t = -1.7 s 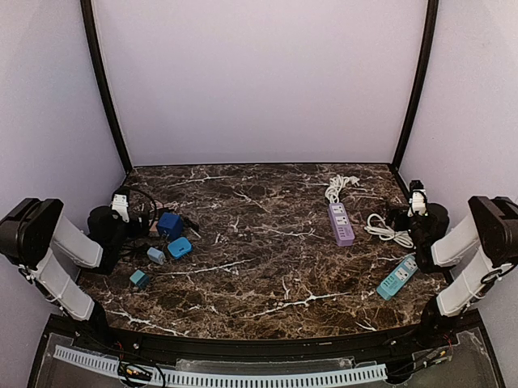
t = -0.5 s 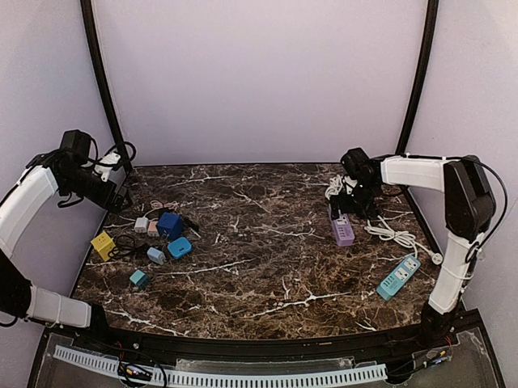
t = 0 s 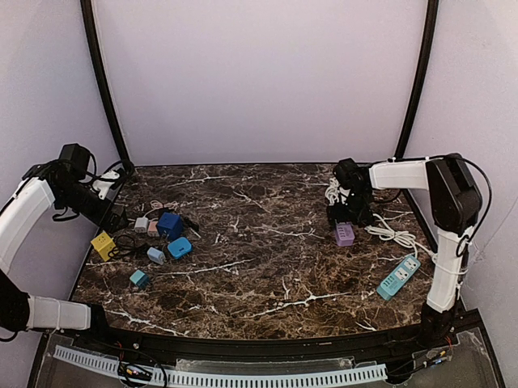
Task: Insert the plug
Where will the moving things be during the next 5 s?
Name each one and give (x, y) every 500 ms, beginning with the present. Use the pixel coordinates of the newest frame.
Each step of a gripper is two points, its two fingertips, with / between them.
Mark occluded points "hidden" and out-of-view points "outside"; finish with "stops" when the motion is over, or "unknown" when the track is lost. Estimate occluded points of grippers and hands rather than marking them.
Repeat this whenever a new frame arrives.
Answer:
purple power strip: (341, 224) (313, 232) (286, 240) (270, 257) (255, 275) stops
dark blue cube socket: (169, 226) (169, 226) (169, 226) (169, 226) (169, 226) (170, 226) (170, 226) (171, 226) (174, 225) (176, 222) (178, 203)
robot's left gripper: (105, 210)/(128, 225) (103, 212)/(126, 227) (101, 208)/(124, 225) (100, 210)/(122, 228) (100, 211)/(122, 229) (103, 219)/(125, 238) (132, 216)/(151, 230) (159, 219)/(174, 228) (161, 218)/(175, 227) (164, 221)/(177, 230) (167, 195)/(179, 208)
robot's right gripper: (332, 227)/(359, 225) (327, 229)/(340, 227) (283, 249)/(293, 241) (264, 287)/(265, 273) (263, 284)/(261, 269) (261, 285)/(260, 257) (241, 250)/(249, 219) (239, 228)/(260, 210) (237, 223)/(259, 207) (238, 222)/(260, 207) (246, 186)/(267, 186)

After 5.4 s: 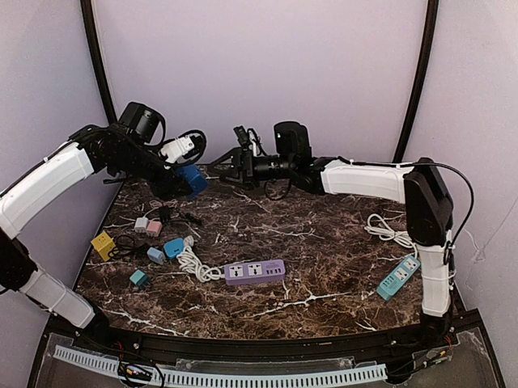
dark blue cube socket: (191, 181) (198, 185) (222, 190) (247, 235) (255, 258) (255, 260) (253, 259) (252, 259) stops
robot's left gripper: (181, 173)/(191, 191) (188, 178)/(197, 197) (174, 178)/(189, 207) (134, 181)/(152, 204) (132, 184)/(152, 207) (131, 184)/(151, 207) (131, 183)/(151, 207) (130, 183)/(150, 206) (130, 184)/(150, 207) (126, 184)/(145, 208) (100, 214)/(115, 253)
robot's right gripper: (209, 169)/(220, 179) (193, 182)/(198, 190) (215, 192)/(221, 192) (252, 244)/(249, 227) (258, 270)/(252, 253) (258, 271)/(252, 254) (257, 270)/(252, 253) (257, 273)/(253, 256) (257, 275)/(253, 258) (251, 270)/(249, 252) (251, 271)/(249, 253)

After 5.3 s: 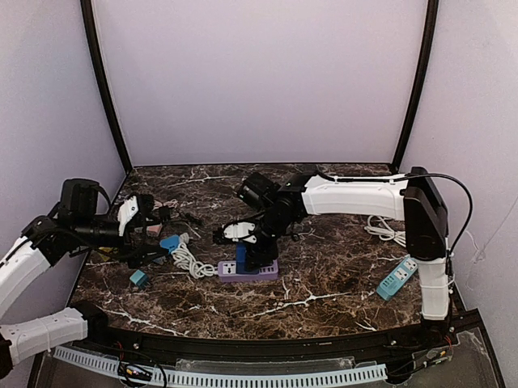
purple power strip: (248, 271) (242, 271) stops
robot's left gripper: (160, 222)/(168, 252) (214, 249)/(220, 272) (225, 240)/(229, 265) (231, 247)/(234, 267) (233, 259)/(233, 262) (226, 246)/(231, 266) (228, 245)/(233, 267) (235, 242)/(239, 264) stops
robot's right gripper: (247, 270)/(246, 252) (236, 269)/(237, 251) (238, 269)/(238, 252) (240, 269)/(239, 251) (246, 265)/(247, 248) stops

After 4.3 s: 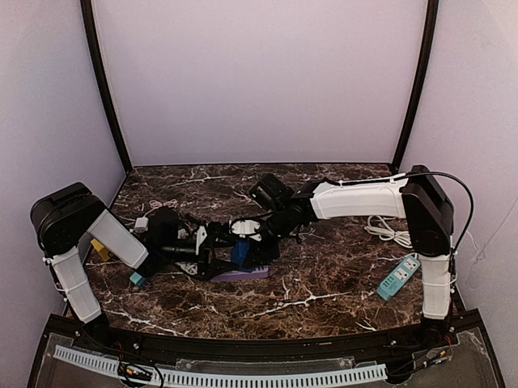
robot's left gripper: (237, 245)/(238, 266) (236, 245)/(238, 264) (235, 246)/(238, 265) (233, 246)/(237, 265) (230, 265)/(230, 265) (228, 259)/(231, 273) (220, 263)/(225, 282) (218, 264)/(222, 285) (214, 253)/(219, 274) (190, 227)/(201, 242) (173, 217)/(188, 228)
robot's right gripper: (244, 268)/(244, 250) (244, 268)/(244, 250) (249, 280)/(249, 252) (250, 264)/(253, 239) (246, 263)/(247, 240) (251, 265)/(253, 249) (245, 269)/(245, 252) (248, 270)/(247, 252) (252, 272)/(251, 254) (254, 276)/(253, 258) (249, 271)/(250, 251)

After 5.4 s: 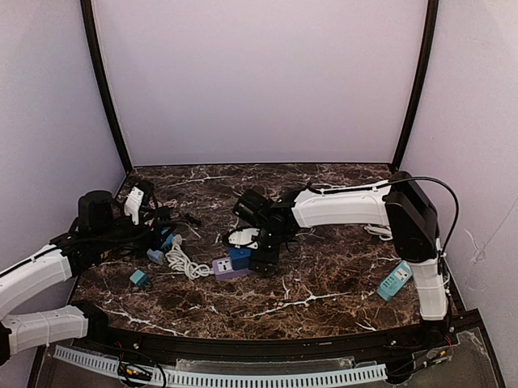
small teal plug: (138, 279) (138, 279) (138, 279) hidden hidden hidden hidden (169, 219) (192, 198) stops
robot's left gripper: (155, 212)/(175, 224) (127, 228)/(141, 246) (127, 247)/(129, 265) (134, 261)/(127, 283) (148, 265)/(136, 285) (147, 274)/(136, 290) (147, 265)/(140, 278) (174, 196)/(175, 210) (194, 180)/(197, 198) (193, 186)/(198, 204) (196, 189)/(201, 207)
robot's right gripper: (258, 270)/(263, 239) (248, 231)/(260, 195) (244, 235)/(257, 200) (241, 242)/(253, 209) (240, 246)/(252, 213) (240, 251)/(251, 218) (239, 245)/(254, 214) (239, 193)/(266, 176) (223, 206)/(247, 191) (202, 198)/(221, 191) (201, 204)/(220, 198)

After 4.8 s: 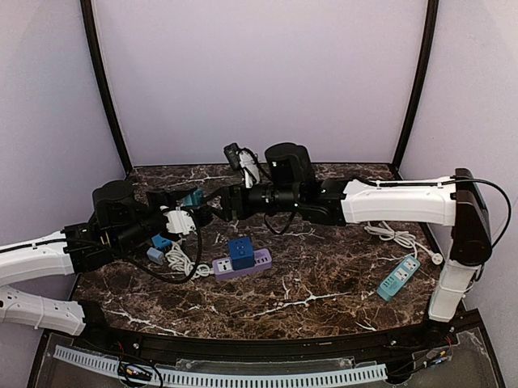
small teal plug: (193, 200) (195, 200) (196, 200) (204, 202) (216, 205) (224, 209) (225, 210) (225, 211) (220, 212) (216, 214) (215, 216)
robot's left gripper: (195, 188)/(200, 206) (197, 196)/(202, 213) (199, 194)/(205, 211) (199, 195)/(206, 212) (190, 206)/(204, 240) (192, 208)/(201, 229) (198, 216)/(203, 239) (197, 215)/(199, 239) (209, 216)/(210, 234) (210, 211)/(211, 222) (212, 215)/(212, 223)
robot's right gripper: (202, 203)/(220, 197) (201, 208)/(220, 201) (192, 204)/(209, 198) (196, 207)/(201, 205) (220, 212)/(223, 207) (227, 214)/(228, 208) (227, 216)/(228, 209) (228, 219)/(229, 211) (220, 219)/(220, 210) (219, 222)/(219, 213) (217, 223)/(217, 215)

